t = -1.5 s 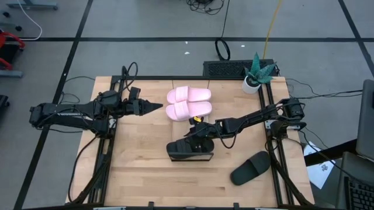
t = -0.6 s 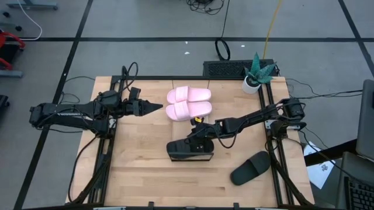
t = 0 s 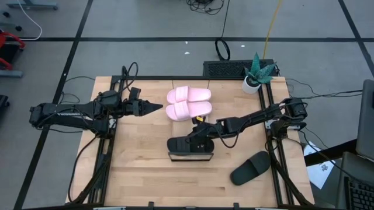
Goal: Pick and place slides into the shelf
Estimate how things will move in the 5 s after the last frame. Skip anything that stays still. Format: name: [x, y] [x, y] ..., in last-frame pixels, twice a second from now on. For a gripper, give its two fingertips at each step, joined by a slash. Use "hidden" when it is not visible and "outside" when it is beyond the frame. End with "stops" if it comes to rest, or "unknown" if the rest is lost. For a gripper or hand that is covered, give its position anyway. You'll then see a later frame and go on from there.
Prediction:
robot's right gripper: [189, 139]/[188, 135] [188, 141]/[188, 139] [189, 142]/[189, 140] [192, 143]/[190, 139] [195, 142]/[193, 138] [197, 128]/[197, 124] [222, 121]/[223, 117] [250, 155]/[251, 151] [253, 154]/[255, 150] [256, 154]/[259, 152] [254, 159]/[256, 157]

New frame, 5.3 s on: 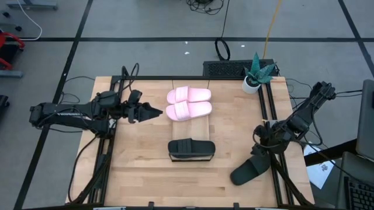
black slide sandal: [250, 168] [250, 168] [250, 168] [250, 168] [250, 168] [250, 170] [244, 174] [239, 177] stops
robot's left gripper: [162, 113]/[159, 115] [164, 120]/[158, 123] [164, 120]/[160, 122] [164, 119]/[161, 121] stops
robot's right gripper: [251, 155]/[253, 153] [255, 157]/[257, 156] [262, 160]/[265, 158] [260, 161]/[263, 159] [258, 161]/[260, 159] [260, 159]/[263, 158] [254, 167]/[256, 166] [248, 169]/[250, 168] [247, 170]/[249, 170] [247, 170]/[249, 170] [244, 167]/[244, 167]

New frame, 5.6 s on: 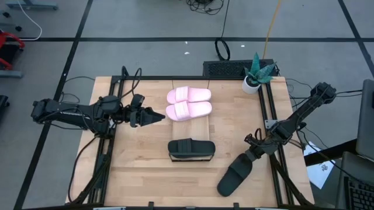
black slide sandal: [235, 174] [235, 168] [234, 164] stops
robot's right gripper: [241, 162]/[241, 162] [237, 156]/[237, 156] [236, 147]/[236, 147] [234, 143]/[234, 143] [237, 153]/[237, 153] [236, 163]/[236, 163] [241, 172]/[241, 172] [237, 172]/[237, 172] [236, 170]/[236, 170] [243, 162]/[243, 162] [242, 161]/[243, 160]

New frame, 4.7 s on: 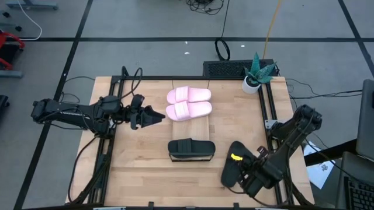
robot's right gripper: [244, 162]/[244, 162] [241, 162]/[243, 159] [234, 172]/[238, 166] [232, 176]/[236, 169] [232, 170]/[236, 164] [233, 168]/[237, 161] [232, 167]/[236, 161] [234, 161]/[239, 155] [234, 162]/[238, 157] [234, 161]/[237, 154] [237, 154]/[238, 154]

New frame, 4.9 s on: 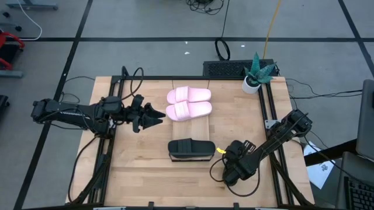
black slide sandal: [234, 163] [233, 156] [230, 133] [219, 114] [207, 118] [200, 123] [191, 122] [183, 121] [184, 124] [187, 130] [189, 131]
robot's left gripper: [165, 116]/[163, 121] [165, 115]/[163, 120] [165, 114]/[162, 118] [164, 107]/[161, 110] [163, 105]/[160, 108] [160, 96]/[155, 99] [159, 89]/[156, 91] stops
robot's right gripper: [236, 155]/[238, 153] [240, 145]/[240, 145] [231, 117]/[231, 117] [212, 104]/[212, 104] [200, 116]/[200, 116] [192, 121]/[192, 121] [183, 117]/[183, 117] [172, 116]/[172, 116] [174, 119]/[174, 119] [177, 126]/[177, 126] [179, 127]/[179, 127]

